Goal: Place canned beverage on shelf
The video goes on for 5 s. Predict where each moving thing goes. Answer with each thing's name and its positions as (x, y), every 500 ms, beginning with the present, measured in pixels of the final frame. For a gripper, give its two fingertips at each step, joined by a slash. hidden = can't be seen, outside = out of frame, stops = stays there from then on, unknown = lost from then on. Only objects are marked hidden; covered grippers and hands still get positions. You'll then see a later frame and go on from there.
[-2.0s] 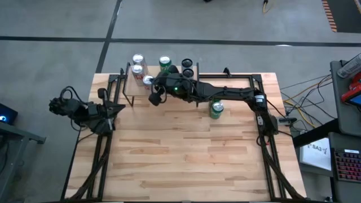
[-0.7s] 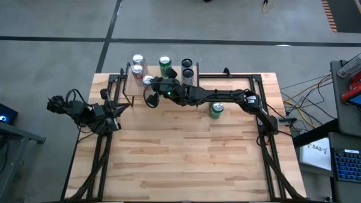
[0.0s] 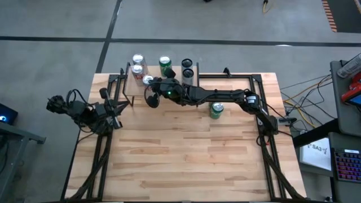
robot's left gripper: (130, 102)/(130, 102) (132, 99)/(132, 99) (142, 92)/(142, 92) (148, 80)/(148, 80) (150, 81)/(150, 81) (148, 83)/(148, 83) (147, 83)/(147, 83) (146, 78)/(146, 78) (147, 76)/(147, 76) (144, 76)/(144, 76) (145, 78)/(145, 78)
robot's right gripper: (149, 81)/(149, 80) (156, 75)/(156, 75) (178, 80)/(178, 80) (192, 86)/(193, 86) (203, 88)/(203, 88) (206, 89)/(206, 89) stops

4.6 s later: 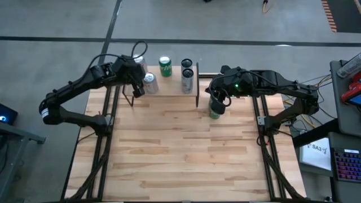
robot's left gripper: (144, 77)/(144, 77) (145, 79)/(145, 79) (147, 79)/(147, 79) (148, 79)/(148, 79) (145, 80)/(145, 80) (151, 77)/(151, 77) (154, 76)/(154, 76) (151, 77)/(151, 77) (138, 78)/(138, 78) (139, 80)/(139, 80) (140, 81)/(140, 81)

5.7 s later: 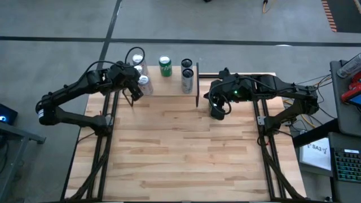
robot's left gripper: (139, 79)/(139, 79) (138, 80)/(138, 80) (138, 81)/(138, 81) (143, 79)/(143, 79) (155, 84)/(155, 84) (153, 83)/(153, 83) (149, 84)/(149, 84) (146, 84)/(146, 84) (141, 84)/(141, 84) (137, 80)/(137, 80) (136, 79)/(136, 79)

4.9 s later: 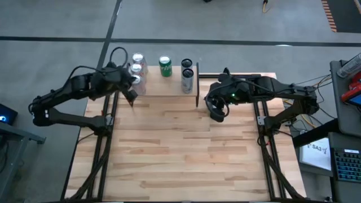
robot's left gripper: (135, 78)/(135, 78) (136, 84)/(136, 84) (135, 88)/(135, 88) (133, 87)/(133, 87) (132, 93)/(132, 93) stops
robot's right gripper: (204, 100)/(204, 100) (205, 99)/(205, 99) (214, 99)/(214, 99) (215, 112)/(216, 112) (220, 111)/(220, 111) (213, 109)/(214, 109) (214, 110)/(223, 106) (211, 108)/(223, 103) (212, 110)/(224, 104) (211, 112)/(222, 107) (213, 112)/(222, 109)

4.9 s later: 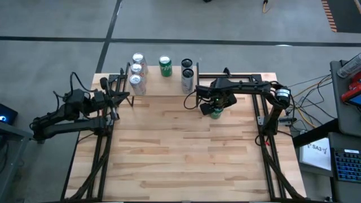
green soda can: (216, 111) (213, 114) (200, 117) (187, 119) (177, 118) (173, 118) (168, 118) (166, 119) (165, 120) (161, 125) (154, 129)
robot's left gripper: (130, 93)/(130, 93) (138, 96)/(138, 96) (143, 102)/(143, 102) (152, 117)/(152, 117) (158, 122)/(158, 122) (160, 118)/(163, 128) (163, 114)/(168, 127) (165, 114)/(170, 128) (165, 114)/(169, 125) (161, 118)/(164, 131) (155, 122)/(156, 136)
robot's right gripper: (212, 112)/(222, 109) (210, 116)/(219, 111) (192, 123)/(199, 116) (183, 125)/(189, 116) (179, 123)/(185, 114) (175, 123)/(181, 114) (171, 123)/(177, 114) (168, 125)/(173, 115) (167, 124)/(173, 111) (169, 129)/(172, 112) (166, 137)/(167, 119)

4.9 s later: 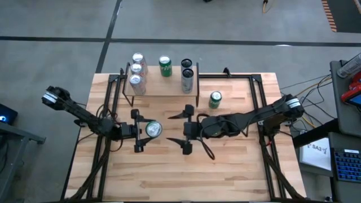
green soda can: (153, 129) (154, 128) (154, 126) (154, 126) (154, 123) (156, 113) (159, 104) (161, 98) (164, 91) (163, 94) (162, 91)
robot's left gripper: (155, 121)/(157, 135) (155, 121)/(157, 135) (155, 120)/(157, 133) (155, 119)/(157, 132) (155, 117)/(159, 133) (154, 112)/(159, 128) (147, 106)/(155, 120) (128, 92)/(138, 108) (121, 87)/(132, 101) stops
robot's right gripper: (166, 137)/(168, 119) (159, 135)/(162, 118) (152, 135)/(155, 118) (152, 132)/(154, 119) (152, 129)/(154, 116) (154, 116)/(158, 103) (157, 90)/(163, 80) (155, 90)/(161, 81) (158, 91)/(166, 84) (158, 92)/(166, 86) (154, 89)/(163, 83)

